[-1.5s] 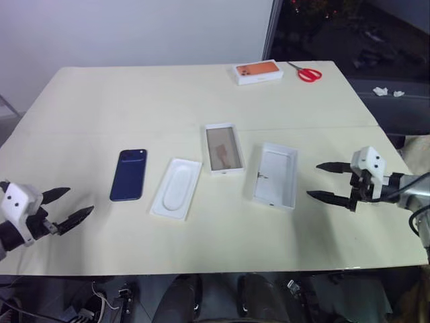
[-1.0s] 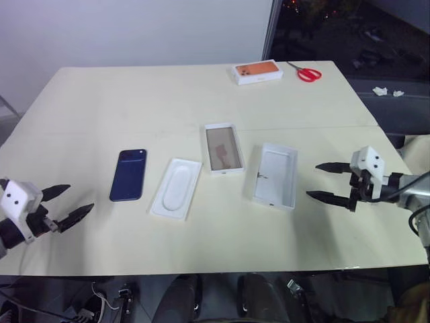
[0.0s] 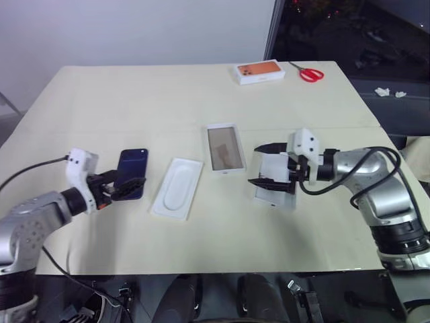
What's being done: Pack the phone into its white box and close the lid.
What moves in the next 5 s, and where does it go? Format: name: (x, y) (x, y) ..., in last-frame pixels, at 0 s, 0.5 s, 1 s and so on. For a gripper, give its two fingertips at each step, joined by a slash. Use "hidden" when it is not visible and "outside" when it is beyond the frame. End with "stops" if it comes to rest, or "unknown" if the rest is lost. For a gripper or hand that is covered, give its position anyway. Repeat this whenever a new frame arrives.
white insert tray: (177, 188) (177, 188) (177, 188) (184, 189) (179, 180) (169, 170) (163, 163) (172, 157) (180, 151) (198, 157) (204, 162)
white box base with brown interior: (224, 149) (224, 149) (224, 149) (224, 149) (224, 149) (225, 148) (226, 147) (221, 158) (215, 168) stops
left gripper: (121, 172)/(146, 179) (146, 177)/(162, 180) (171, 181)/(178, 181) (177, 188)/(179, 187) (168, 183)/(170, 181) (157, 174)/(159, 172) (151, 166)/(153, 165) (159, 161)/(161, 160) (168, 156)/(170, 154) (186, 159)/(189, 157) (194, 160)/(198, 158)
right gripper: (254, 149)/(247, 180) (254, 152)/(248, 182) (255, 154)/(248, 183) (255, 153)/(248, 183) (255, 153)/(248, 183) (240, 159)/(235, 179) (224, 168)/(223, 172) (224, 169)/(222, 181) (224, 169)/(222, 190) (241, 158)/(238, 180) (241, 155)/(236, 177)

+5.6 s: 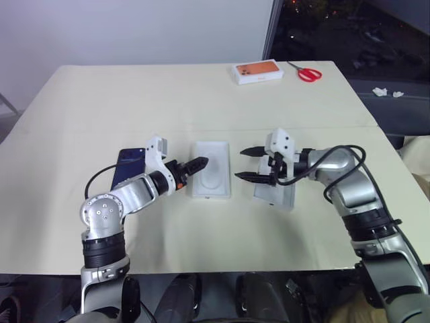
dark blue phone: (129, 175) (129, 175) (127, 175) (124, 175) (122, 176) (124, 176) (137, 175) (146, 172) (146, 171) (144, 170) (138, 170)
left gripper: (204, 161)/(208, 159) (159, 159)/(177, 163) (143, 161)/(157, 165) (130, 164)/(137, 164) (113, 162)/(117, 160) (112, 175)/(117, 172) (126, 181)/(134, 176) (137, 184)/(146, 178) (140, 188)/(148, 183) (142, 188)/(148, 184) (142, 184)/(146, 181)
right gripper: (240, 153)/(234, 174) (210, 165)/(209, 167) (201, 163)/(200, 165) (186, 156)/(185, 158) (154, 157)/(153, 159) (142, 175)/(140, 179) (148, 183)/(147, 187) (151, 184)/(150, 188) (153, 185)/(152, 189) (154, 180)/(152, 183) (151, 165)/(149, 168)

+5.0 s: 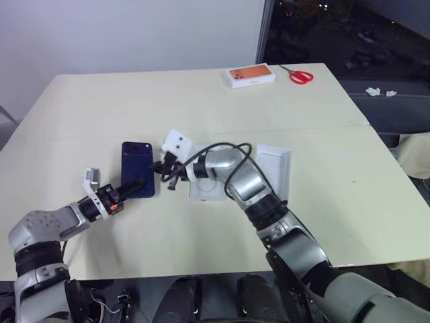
dark blue phone: (138, 170) (139, 163) (142, 155) (146, 154) (147, 153) (145, 152) (142, 150) (150, 149) (165, 168) (176, 169) (185, 175)
white insert tray: (208, 172) (207, 171) (205, 170) (205, 170) (199, 173) (194, 177) (191, 179) (189, 180) (197, 179) stops
white box base with brown interior: (208, 173) (207, 172) (205, 171) (205, 171) (199, 175) (194, 178) (191, 181) (189, 181) (197, 180) stops
left gripper: (142, 184)/(146, 181) (144, 178)/(148, 174) (148, 172)/(152, 168) (152, 170)/(156, 167) (153, 170)/(157, 167) (151, 168)/(155, 165) (148, 167)/(152, 163) (157, 168)/(161, 164) (169, 187)/(173, 184) (179, 187)/(183, 184) (187, 192)/(192, 188)
right gripper: (151, 165)/(149, 168) (171, 172)/(168, 180) (198, 186)/(195, 200) (202, 188)/(200, 201) (196, 193)/(193, 203) (189, 190)/(187, 200) (186, 181)/(184, 191) (187, 183)/(185, 187) (209, 166)/(206, 170) (222, 157)/(216, 172) (223, 160)/(218, 175)

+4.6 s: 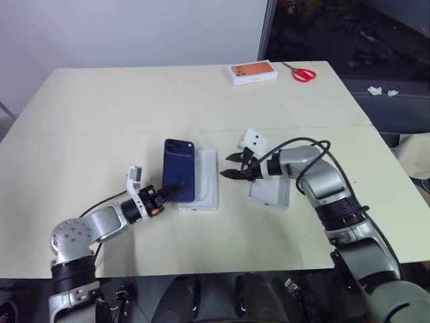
dark blue phone: (179, 171) (186, 176) (192, 179) (193, 180) (196, 180) (198, 182) (200, 182) stops
left gripper: (181, 188)/(186, 185) (188, 193)/(193, 189) (194, 195)/(200, 191) (193, 195)/(201, 190) (189, 195)/(198, 191) (186, 193)/(195, 189) (185, 187)/(193, 183) (178, 177)/(184, 175) (166, 167)/(175, 171) (158, 171)/(167, 178) (166, 183)/(169, 183)
right gripper: (225, 159)/(219, 173) (223, 160)/(217, 176) (220, 162)/(216, 178) (218, 162)/(214, 179) (217, 162)/(213, 178) (216, 162)/(212, 178) (216, 160)/(212, 177) (216, 159)/(212, 176) (221, 156)/(216, 172) (229, 158)/(224, 168) (229, 171)/(227, 173)

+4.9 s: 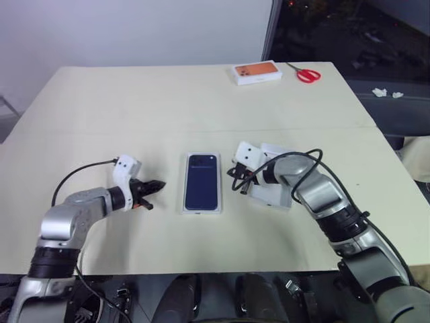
dark blue phone: (202, 182) (205, 182) (209, 182) (222, 182) (241, 181) (234, 180) stops
white insert tray: (202, 182) (205, 182) (209, 182) (222, 182) (241, 181) (234, 180) stops
white box base with brown interior: (202, 184) (205, 184) (209, 184) (222, 183) (242, 182) (235, 181) stops
white box lid with blue phone picture: (273, 176) (274, 177) (275, 177) (283, 178) (296, 178) (289, 176) (288, 175) (288, 175) (285, 173) (284, 173) (282, 171)
left gripper: (163, 182)/(167, 183) (175, 183)/(178, 184) (187, 184)/(190, 186) (201, 181)/(204, 182) (220, 182)/(222, 183) (198, 179)/(201, 181) (179, 169)/(187, 177) (165, 153)/(181, 172) (167, 152)/(184, 171) stops
right gripper: (228, 170)/(226, 173) (232, 173)/(230, 175) (236, 175)/(234, 178) (241, 177)/(240, 179) (259, 176)/(258, 178) (267, 171)/(265, 174) (274, 168)/(264, 178) (282, 168)/(259, 178) (275, 171)/(253, 179) (273, 174)/(252, 180) (268, 179)/(260, 181)

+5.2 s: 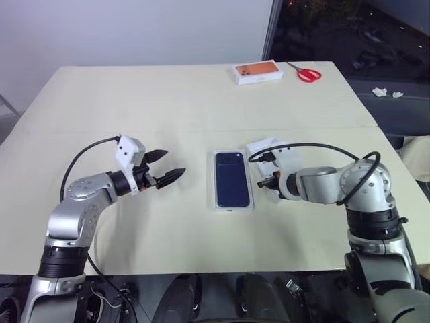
white box lid with blue phone picture: (275, 169) (279, 166) (238, 137) (204, 152) (194, 171) (197, 171) (208, 169) (217, 171) (218, 172) (221, 173) (227, 176)
left gripper: (168, 151)/(186, 169) (168, 151)/(186, 168) (165, 148)/(183, 164) (158, 141)/(177, 156) (160, 147)/(179, 162) (179, 164)/(187, 170) (199, 169)/(203, 170) (207, 168)/(210, 170) (191, 172)/(195, 173) (191, 176)/(194, 178) (201, 184)/(204, 186)
right gripper: (265, 180)/(261, 182) (268, 176)/(264, 178) (231, 147)/(228, 145) (201, 159)/(198, 155) (192, 174)/(188, 171) (200, 178)/(192, 169) (218, 168)/(213, 160) (234, 152)/(232, 153) (241, 151)/(239, 154) (244, 159)/(242, 161) (249, 167)/(247, 170)

